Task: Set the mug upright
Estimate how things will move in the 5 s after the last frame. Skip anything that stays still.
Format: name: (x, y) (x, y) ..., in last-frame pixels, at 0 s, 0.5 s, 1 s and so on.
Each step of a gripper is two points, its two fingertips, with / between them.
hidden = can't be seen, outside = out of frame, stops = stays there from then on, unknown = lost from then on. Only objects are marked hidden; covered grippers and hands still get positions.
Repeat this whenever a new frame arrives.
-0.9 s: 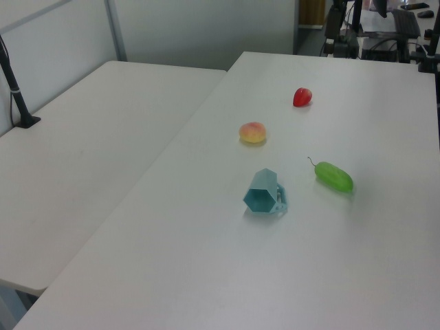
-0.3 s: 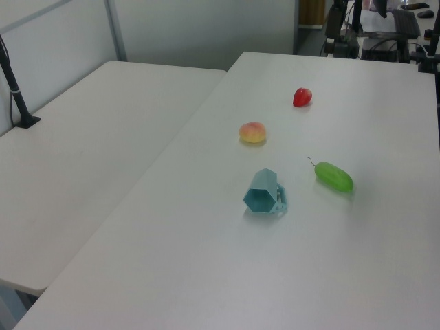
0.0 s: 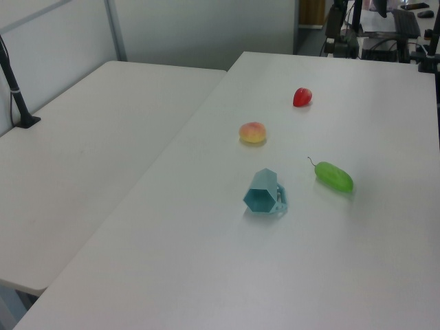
teal hexagonal mug: (265, 192) (265, 192) (265, 192) (265, 192) (265, 192) (265, 192) (265, 192) (265, 192) (265, 192) (264, 190) (263, 182)
gripper: (333, 41)/(328, 52) (336, 41)/(331, 51) (338, 39)/(332, 50) (343, 43)/(338, 53) (336, 55)/(327, 69) (310, 98)/(297, 119) (292, 138)/(278, 166) (281, 171)/(269, 202) (267, 173)/(255, 204) (266, 171)/(257, 194) (264, 170)/(263, 175)

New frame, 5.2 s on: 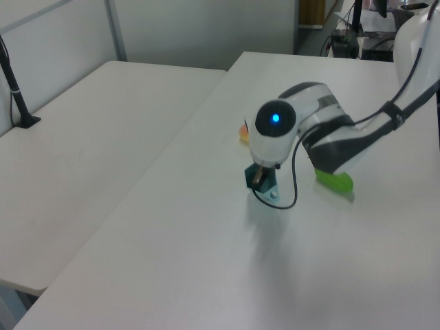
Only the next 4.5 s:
teal hexagonal mug: (263, 177) (269, 141) (279, 116) (278, 132) (272, 153) (272, 161) stops
gripper: (265, 168)/(265, 170) (273, 136)/(272, 137) (281, 112)/(280, 113) (277, 133)/(277, 134) (267, 149)/(267, 150) (267, 151)/(269, 156) (261, 130)/(267, 147) (287, 71)/(284, 86) (351, 22)/(336, 30) (346, 24)/(334, 32)

